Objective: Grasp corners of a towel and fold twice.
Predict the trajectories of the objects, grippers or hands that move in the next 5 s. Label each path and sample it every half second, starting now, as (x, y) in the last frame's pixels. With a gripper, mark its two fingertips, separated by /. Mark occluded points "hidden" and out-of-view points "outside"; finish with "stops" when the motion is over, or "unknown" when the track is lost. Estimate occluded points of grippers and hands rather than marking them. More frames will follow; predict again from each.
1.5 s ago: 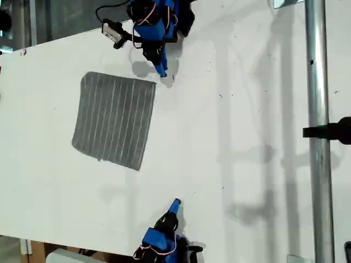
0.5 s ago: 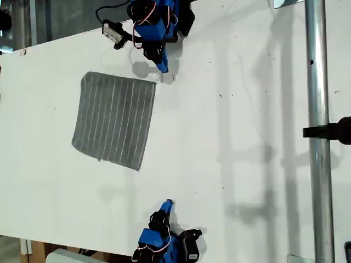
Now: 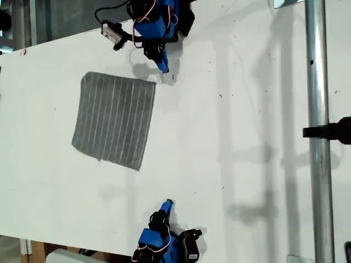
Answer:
robot's left gripper: (170, 202)/(170, 201) (170, 202)/(170, 201) (170, 202)/(170, 201) (170, 202)/(170, 201) (170, 202)/(170, 201) (166, 201)/(166, 201) (141, 192)/(141, 191) (128, 172)/(135, 159) (120, 165)/(129, 153) (127, 162)/(135, 151) (132, 161)/(139, 152)
robot's right gripper: (165, 69)/(165, 69) (142, 77)/(142, 77) (133, 80)/(129, 62) (143, 83)/(138, 66) (146, 87)/(145, 83) (146, 88)/(146, 88) stops

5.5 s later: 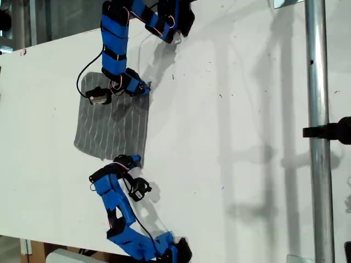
gray striped towel: (113, 119) (115, 123) (122, 130) (125, 131) (126, 130) (127, 129) (129, 130) (132, 132) (141, 133) (146, 133) (142, 134)
robot's left gripper: (136, 165)/(139, 161) (144, 168)/(144, 167) (154, 170)/(154, 169) (150, 172)/(160, 161) (144, 168)/(154, 156) (154, 168)/(161, 158) (156, 168)/(157, 167) (157, 171)/(158, 170) (169, 177)/(170, 177) (178, 182)/(179, 181) (131, 175)/(132, 174)
robot's right gripper: (147, 89)/(147, 89) (149, 89)/(149, 89) (150, 88)/(149, 88) (150, 86)/(150, 86) (150, 86)/(150, 86) (150, 86)/(150, 86) (149, 87)/(149, 87) (150, 86)/(150, 86) (172, 87)/(172, 87) (176, 89)/(176, 89) (127, 90)/(127, 90)

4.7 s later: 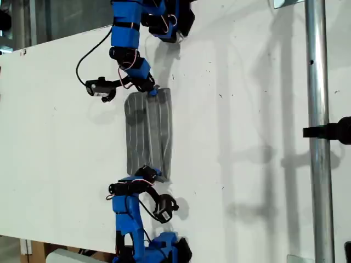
gray striped towel: (149, 134) (137, 134) (132, 134) (135, 135) (135, 135) (135, 135) (135, 135) (139, 128) (145, 118) (151, 107) (150, 121)
robot's left gripper: (157, 177)/(157, 177) (119, 174)/(119, 173) (128, 176)/(129, 176) (141, 177)/(142, 174) (134, 184)/(138, 175) (140, 195)/(142, 190) (159, 199)/(159, 199) (164, 199)/(164, 199) stops
robot's right gripper: (153, 91)/(153, 90) (109, 90)/(109, 90) (127, 95)/(127, 95) (141, 92)/(141, 91) (138, 83)/(136, 74) (135, 67)/(137, 53) (134, 78)/(137, 61) (134, 107)/(137, 96) (140, 86)/(140, 86) (142, 80)/(142, 80) (142, 125)/(142, 125)

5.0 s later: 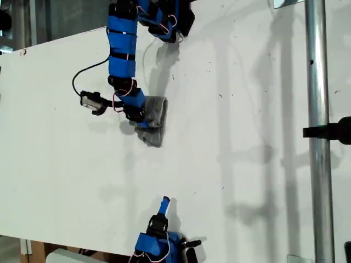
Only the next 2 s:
robot's left gripper: (166, 199)/(166, 199) (169, 198)/(169, 198) (171, 195)/(171, 195) (176, 202)/(176, 202) (185, 206)/(186, 206)
robot's right gripper: (142, 125)/(142, 125) (113, 138)/(115, 132) (134, 94)/(134, 93) (153, 69)/(153, 69) (162, 69)/(164, 64)

